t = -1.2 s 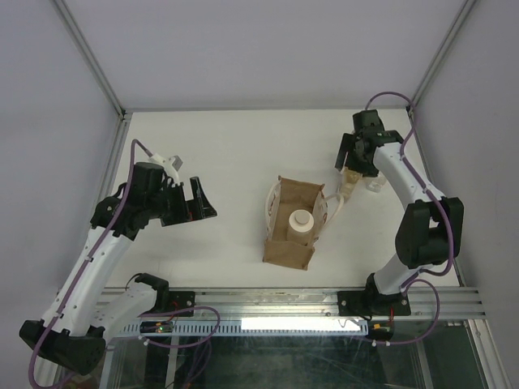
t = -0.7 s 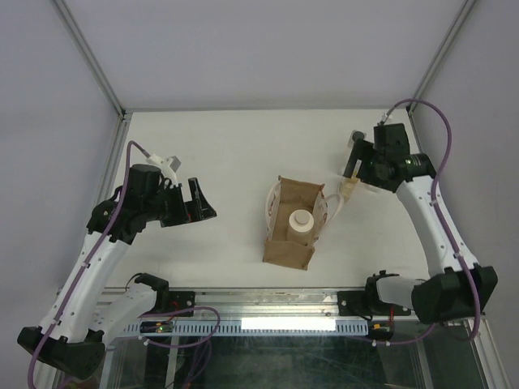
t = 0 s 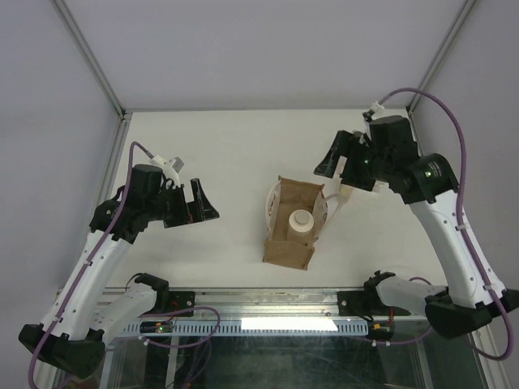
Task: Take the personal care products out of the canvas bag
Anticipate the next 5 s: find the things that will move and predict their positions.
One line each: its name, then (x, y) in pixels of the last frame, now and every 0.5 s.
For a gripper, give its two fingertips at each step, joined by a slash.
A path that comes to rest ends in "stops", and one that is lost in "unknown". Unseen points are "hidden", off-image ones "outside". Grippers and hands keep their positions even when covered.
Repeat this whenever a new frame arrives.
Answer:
cream plastic bottle: (300, 226) (300, 226) (300, 226) (300, 226) (295, 218) (306, 191) (335, 171) (370, 209) (374, 200) (373, 191) (372, 192)
robot's right gripper: (316, 171)/(341, 179) (287, 208)/(314, 209) (288, 218)/(316, 217) (288, 227)/(310, 226) (285, 217)/(307, 217) (288, 188)/(310, 192) (331, 162)/(356, 167) (360, 209)/(383, 216) (366, 192)/(386, 200) (364, 182)/(384, 189) (363, 183)/(382, 190)

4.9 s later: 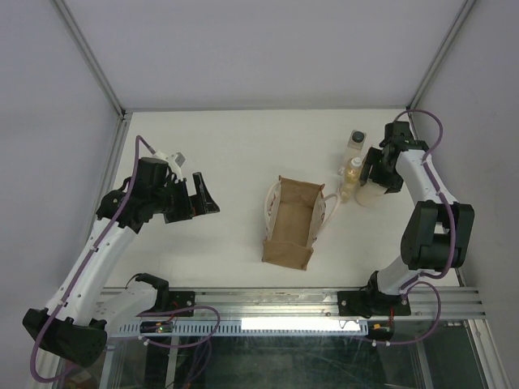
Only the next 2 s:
robot's left gripper: (194, 215)/(218, 208) (193, 215)/(218, 208) (192, 215)/(217, 209) (190, 197)/(216, 191) (156, 134)/(188, 130)
robot's right gripper: (363, 183)/(383, 190) (361, 186)/(383, 193) (365, 177)/(393, 186) (325, 173)/(356, 176) (353, 153)/(385, 150)

